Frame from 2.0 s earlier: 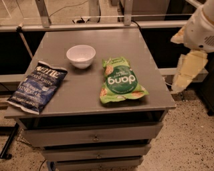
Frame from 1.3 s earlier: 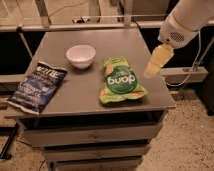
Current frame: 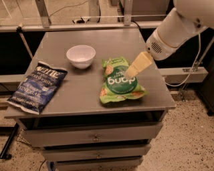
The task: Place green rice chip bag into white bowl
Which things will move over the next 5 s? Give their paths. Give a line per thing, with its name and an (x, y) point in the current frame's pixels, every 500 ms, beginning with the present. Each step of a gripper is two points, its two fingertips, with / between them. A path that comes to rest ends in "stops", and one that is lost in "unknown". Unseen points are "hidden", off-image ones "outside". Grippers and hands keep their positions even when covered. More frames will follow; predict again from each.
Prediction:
green rice chip bag: (121, 81) (121, 81) (122, 79) (123, 77) (133, 69) (141, 63) (138, 54) (128, 37) (117, 30) (108, 33) (98, 35)
robot gripper: (127, 77)/(147, 48) (117, 78)/(139, 51) (115, 78)/(131, 58) (116, 78)/(123, 67) (126, 70)/(130, 63) (136, 62)/(139, 57) (133, 53)/(136, 48) (124, 38)/(127, 32) (114, 31)/(117, 26) (105, 33)/(108, 28) (96, 35)/(99, 30)

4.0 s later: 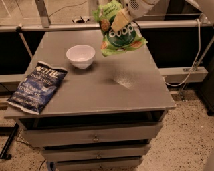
green rice chip bag: (117, 30) (108, 33) (98, 35) (90, 38) (81, 41) (80, 41) (80, 41) (82, 42) (82, 42) (82, 42) (80, 42)
robot gripper: (114, 31)/(117, 26) (105, 33)/(108, 28) (96, 35)/(99, 30) (87, 38)/(90, 33) (78, 41)/(81, 36) (77, 41)/(80, 36) (77, 41)/(80, 36) (78, 41)/(81, 36) (79, 42)/(81, 36) (78, 42)/(80, 37) (77, 42)/(79, 36)

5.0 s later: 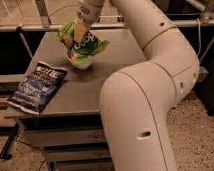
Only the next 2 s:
robot gripper: (77, 42)/(79, 36) (70, 45)/(85, 30) (72, 46)/(91, 27) (80, 47)/(97, 25) (87, 47)/(102, 23)

